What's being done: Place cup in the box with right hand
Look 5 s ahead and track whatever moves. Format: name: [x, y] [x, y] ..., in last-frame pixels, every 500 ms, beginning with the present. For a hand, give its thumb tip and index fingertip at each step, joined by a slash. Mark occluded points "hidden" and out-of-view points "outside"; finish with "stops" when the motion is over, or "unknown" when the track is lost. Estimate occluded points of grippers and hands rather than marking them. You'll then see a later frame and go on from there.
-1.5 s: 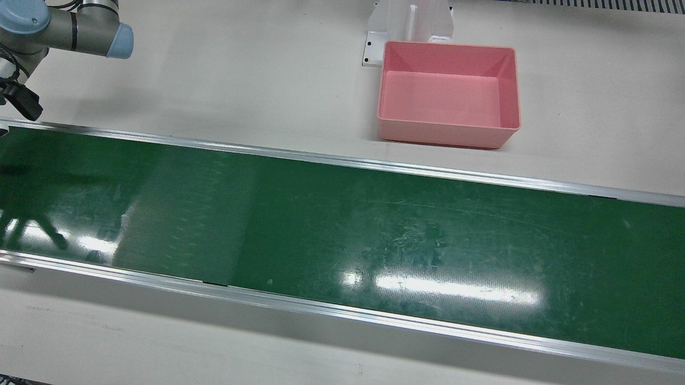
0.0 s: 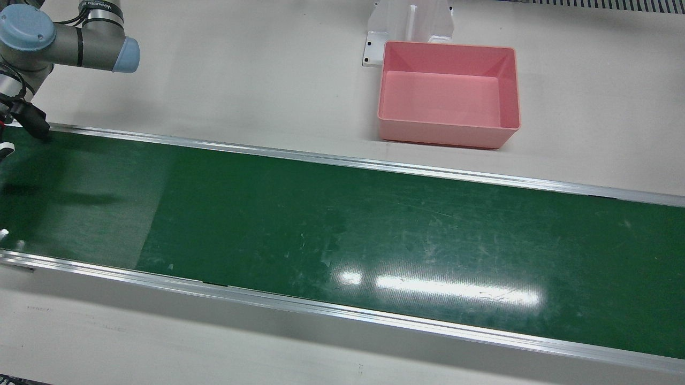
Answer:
light blue plastic cup: hidden hidden hidden hidden hidden [650, 282] [611, 275] [570, 269] [527, 263] [486, 256] [444, 250]
five-fingered robot hand: [14, 148]/[0, 216] [12, 149]/[0, 216] [10, 149]/[0, 216] [14, 152]/[0, 219] [20, 156]/[0, 224] [22, 157]/[0, 225] [17, 150]/[0, 217] [31, 150]/[0, 217] [59, 155]/[0, 223] [48, 156]/[0, 225] [37, 158]/[0, 228]

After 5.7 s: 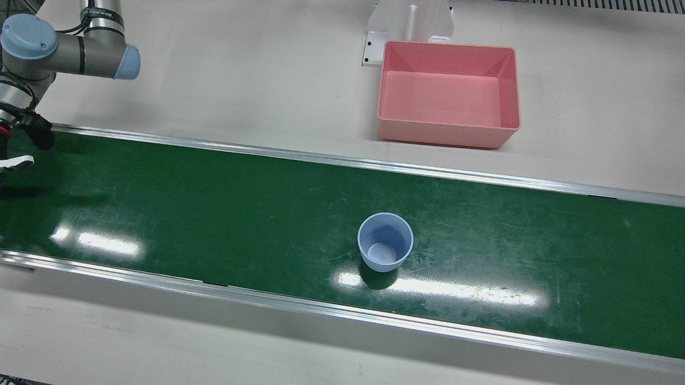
light blue plastic cup: [385, 242] [346, 236] [307, 231] [270, 226] [235, 221] [201, 216] [167, 212] [132, 208] [101, 205] [72, 201] [44, 198]
five-fingered robot hand: [33, 159]/[0, 231] [38, 163]/[0, 235] [45, 166]/[2, 238] [60, 166]/[9, 239] [71, 165]/[17, 239] [79, 164]/[26, 238] [84, 164]/[33, 238] [89, 166]/[40, 238] stops

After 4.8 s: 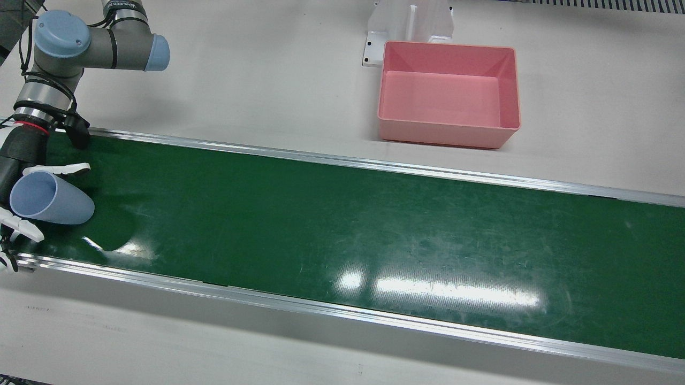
light blue plastic cup: [51, 199] [29, 196] [85, 157] [167, 106] [249, 56] [363, 38] [404, 52] [422, 65] [421, 78] [422, 91] [428, 100]
five-fingered robot hand: [90, 166]/[43, 238] [80, 172]/[32, 230] [126, 136]/[96, 182] [190, 87]/[183, 122] [256, 38]/[271, 63] [375, 24]/[389, 41] [412, 36]/[429, 55] [430, 36]/[452, 65] [431, 26]/[459, 71] [411, 30]/[439, 74] [343, 64]/[358, 73]

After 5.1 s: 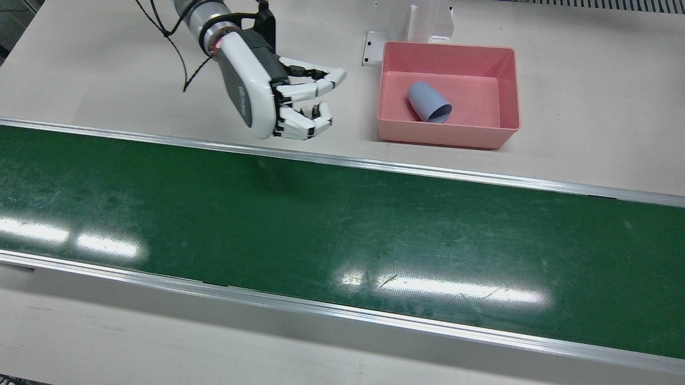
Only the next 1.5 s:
light blue plastic cup: [429, 102] [424, 93] [419, 84] [406, 86]

